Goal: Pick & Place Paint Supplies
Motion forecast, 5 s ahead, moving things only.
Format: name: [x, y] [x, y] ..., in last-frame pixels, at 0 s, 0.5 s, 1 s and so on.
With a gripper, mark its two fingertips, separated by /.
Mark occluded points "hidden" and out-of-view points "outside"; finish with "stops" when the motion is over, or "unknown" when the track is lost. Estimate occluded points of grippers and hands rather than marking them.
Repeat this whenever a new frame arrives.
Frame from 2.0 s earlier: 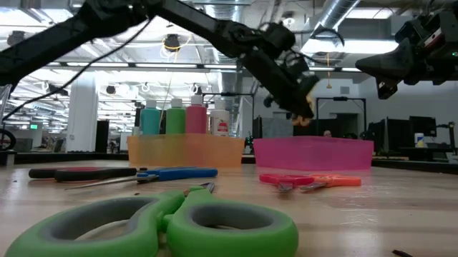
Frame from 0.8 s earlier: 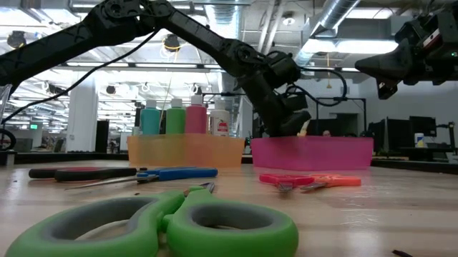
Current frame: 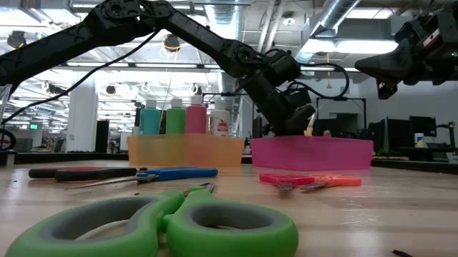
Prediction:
robot's left gripper: [305, 149]/[307, 149] [306, 150]/[308, 149] [307, 145]/[310, 145] [286, 17]/[286, 16] outside outside [132, 29]/[132, 29] [124, 19]/[124, 19] outside [118, 44]/[118, 44] [121, 56]/[121, 56]
robot's right gripper: [355, 67]/[355, 67] [355, 67]/[355, 67] [355, 68]/[355, 68] [355, 68]/[355, 68] [355, 68]/[355, 68] [355, 63]/[355, 63] [355, 57]/[355, 57] [352, 60]/[352, 60] [352, 54]/[351, 58] [349, 27]/[347, 34] [283, 59]/[284, 63]

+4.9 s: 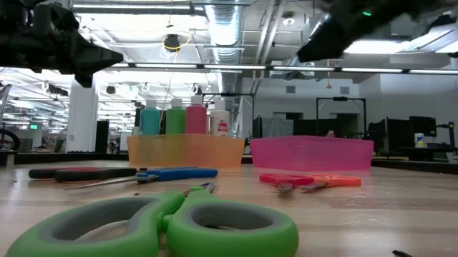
blue scissors: [156, 176] [156, 176] [156, 176] [162, 176] [167, 177] [160, 169] [155, 164] [158, 152] [165, 136] [168, 138] [168, 138]
robot's left gripper: [122, 58]/[122, 58] [119, 55]/[119, 55] [120, 55]/[120, 55] [120, 57]/[120, 56] [121, 60]/[121, 60] [122, 67]/[122, 67] [122, 73]/[122, 73] [120, 57]/[120, 57] [119, 38]/[119, 38] stops
robot's right gripper: [294, 55]/[296, 60] [239, 79]/[237, 81] [188, 135]/[182, 134] [177, 158]/[171, 156] [183, 180]/[177, 179] [201, 188]/[200, 188] [199, 188]/[199, 188] [197, 176]/[197, 176] [197, 152]/[197, 152] stops

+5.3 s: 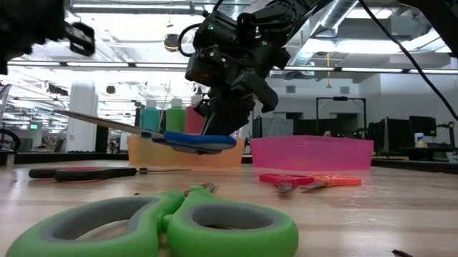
blue scissors: [166, 136] [167, 136] [167, 136] [168, 136] [168, 136] [175, 98] [215, 41] [262, 63] [290, 88] [305, 113] [320, 139]
robot's left gripper: outside outside outside [82, 6]/[82, 6] [113, 63]/[113, 62] [117, 60]/[117, 60] stops
robot's right gripper: [198, 152]/[198, 152] [198, 152]/[197, 152] [198, 152]/[198, 152] [199, 152]/[198, 152] [199, 152]/[198, 152] [200, 123]/[199, 123] [230, 71]/[229, 72] [273, 60]/[273, 60] [315, 105]/[315, 105] [331, 133]/[331, 133] [327, 140]/[327, 139]

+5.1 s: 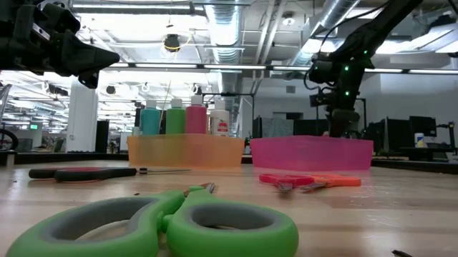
robot's right gripper: [329, 142]/[329, 142] [329, 155]/[329, 155] [330, 155]/[330, 155] [330, 156]/[330, 154] [320, 143]/[320, 140] [314, 115]/[316, 113] [307, 79]/[309, 79] [282, 50]/[281, 52] [250, 35]/[246, 41] [191, 59]/[186, 63] [132, 90]/[128, 90]

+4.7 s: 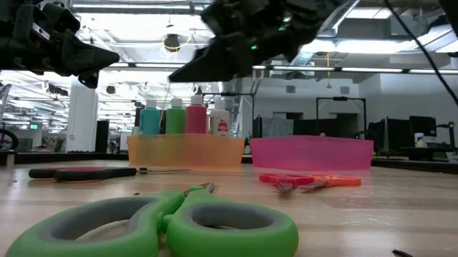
black and red scissors: [99, 173] [99, 173] [99, 173] [105, 173] [119, 173] [134, 172] [138, 171] [144, 132] [176, 20] hidden hidden
robot's right gripper: [172, 78]/[168, 80] [109, 98]/[106, 97] [69, 137]/[69, 132] [70, 160]/[71, 155] [106, 181]/[106, 178] [125, 184]/[124, 183] [125, 185]/[125, 185] [125, 139]/[125, 139] [157, 25]/[157, 25] outside outside

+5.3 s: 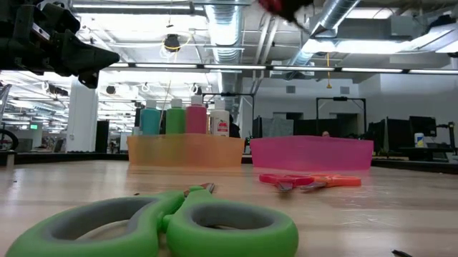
black and red scissors: [285, 13] [291, 86] [294, 128] [293, 143] hidden hidden hidden hidden hidden hidden hidden
robot's right gripper: [267, 9]/[267, 9] [280, 89]/[280, 89] [276, 127]/[276, 127] [283, 141]/[283, 141] [285, 143]/[285, 143] [285, 144]/[285, 144] [285, 152]/[286, 152] [277, 135]/[279, 133] [274, 61]/[272, 64] [297, 101]/[286, 105] [298, 143]/[286, 146]

